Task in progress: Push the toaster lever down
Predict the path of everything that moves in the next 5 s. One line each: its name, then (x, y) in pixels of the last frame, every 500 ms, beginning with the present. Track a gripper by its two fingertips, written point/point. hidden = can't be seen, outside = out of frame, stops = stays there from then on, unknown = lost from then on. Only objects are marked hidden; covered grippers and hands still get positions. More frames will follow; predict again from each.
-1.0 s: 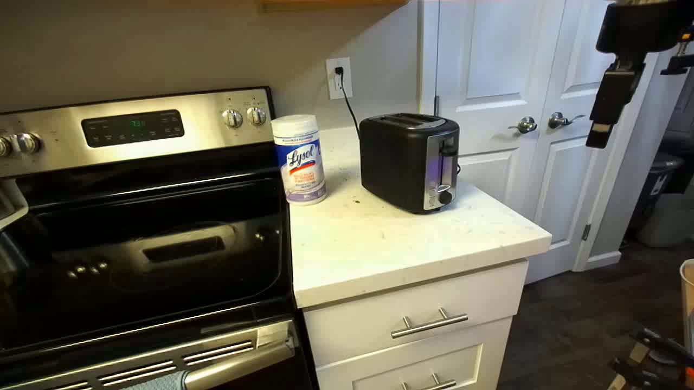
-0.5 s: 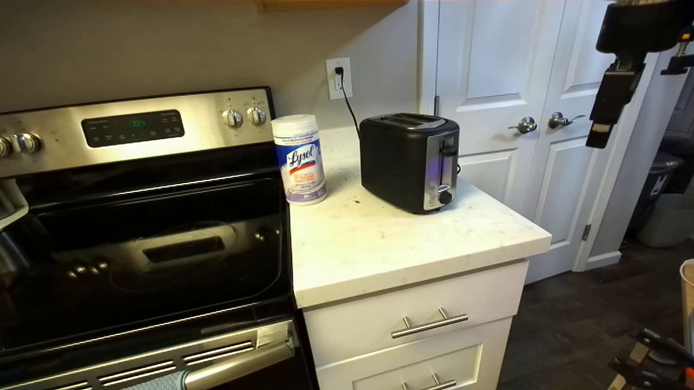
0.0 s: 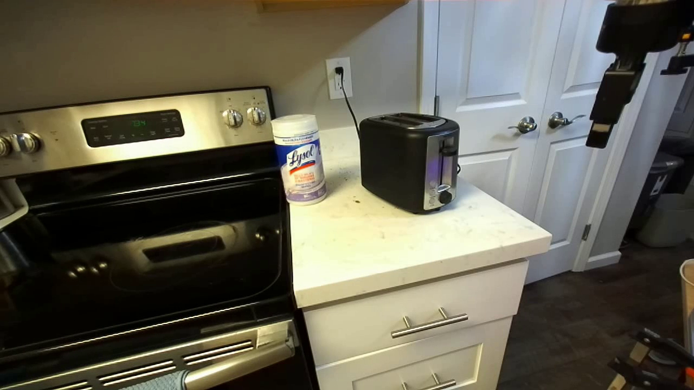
gripper: (608, 123)/(595, 145) (608, 123)/(595, 145) (608, 123)/(595, 145) (607, 119)/(594, 141) (620, 80)/(599, 95) (603, 79)/(593, 85) (558, 86)/(557, 86) (523, 106)/(523, 106) (495, 121)/(495, 121) stops

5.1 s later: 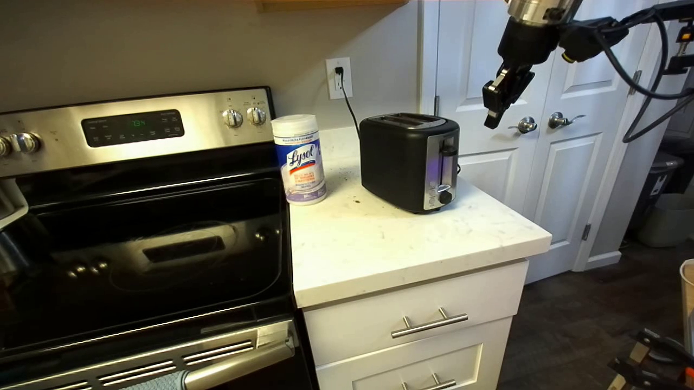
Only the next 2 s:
black toaster: (409, 163) (409, 163) (403, 162) (397, 161) (392, 160)
gripper: (490, 126)/(490, 126) (473, 133)/(473, 133) (450, 140)/(449, 140) (433, 144)/(433, 144) (421, 155)/(421, 155)

